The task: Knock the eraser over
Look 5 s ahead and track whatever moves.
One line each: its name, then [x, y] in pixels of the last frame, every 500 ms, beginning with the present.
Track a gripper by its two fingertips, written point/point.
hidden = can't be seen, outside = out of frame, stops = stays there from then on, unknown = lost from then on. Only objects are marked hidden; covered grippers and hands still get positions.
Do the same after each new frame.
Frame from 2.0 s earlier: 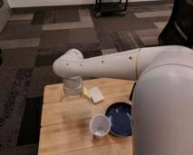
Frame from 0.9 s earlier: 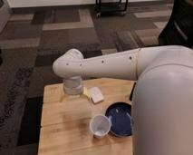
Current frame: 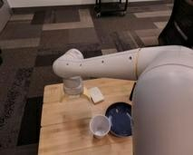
robot's right gripper: [66, 101]/[89, 99] [66, 101]/[89, 99] [66, 101]/[89, 99] [66, 101]/[89, 99] [66, 101]/[89, 99] [66, 101]/[89, 99] [66, 101]/[89, 99] [66, 101]/[89, 99] [66, 101]/[89, 99] [66, 101]/[89, 99] [69, 97]/[92, 95]

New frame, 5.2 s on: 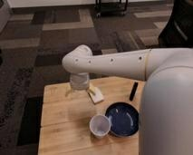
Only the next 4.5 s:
black eraser: [134, 91] [134, 91] [134, 91] [134, 91] [134, 91] [134, 91] [134, 91] [136, 94] [140, 97] [143, 99]
robot's right gripper: [71, 95]/[93, 93] [83, 91]/[104, 90] [88, 90]/[110, 90] [88, 90]/[110, 89] [89, 90]/[110, 90] [93, 87]/[113, 87] [95, 84]/[114, 84] [101, 83]/[120, 83] [111, 84]/[131, 85] [116, 85]/[136, 88]

